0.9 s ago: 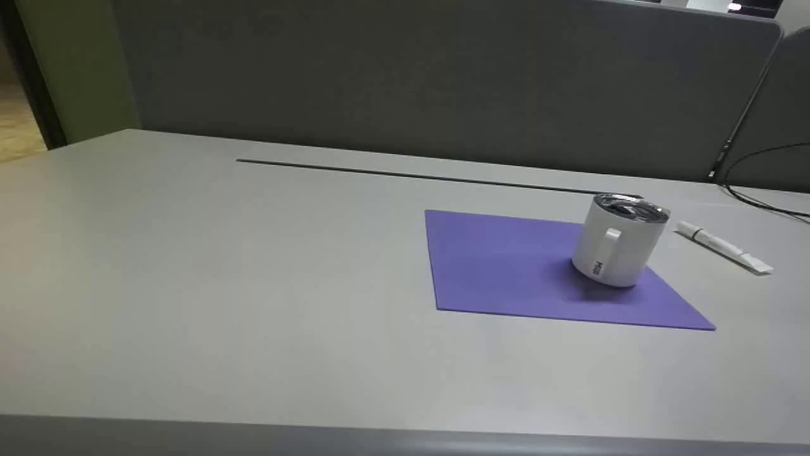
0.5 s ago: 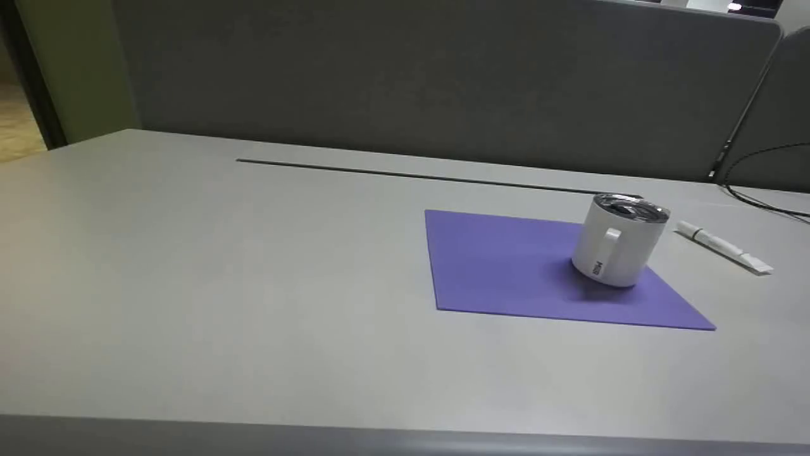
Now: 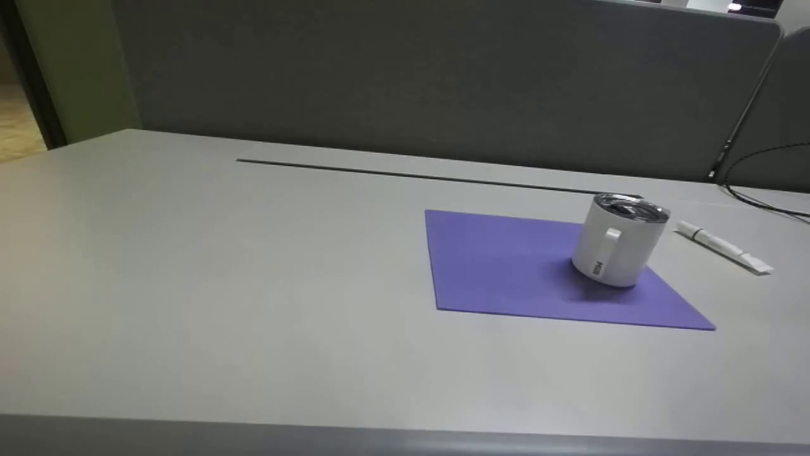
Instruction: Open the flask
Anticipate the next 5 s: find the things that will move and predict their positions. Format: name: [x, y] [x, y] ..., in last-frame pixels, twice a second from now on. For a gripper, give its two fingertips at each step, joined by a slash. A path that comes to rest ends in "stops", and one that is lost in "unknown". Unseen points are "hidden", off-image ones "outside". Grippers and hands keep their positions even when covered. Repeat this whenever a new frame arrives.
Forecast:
black robot gripper: outside [635, 9]/[670, 11] [676, 57]/[696, 59] [693, 79]/[708, 82] [674, 109]/[686, 112] [639, 158]/[649, 161] [619, 187]/[628, 190] [618, 196]/[627, 198] [618, 204]/[627, 207] [622, 209]/[630, 212] [624, 203]/[633, 205]

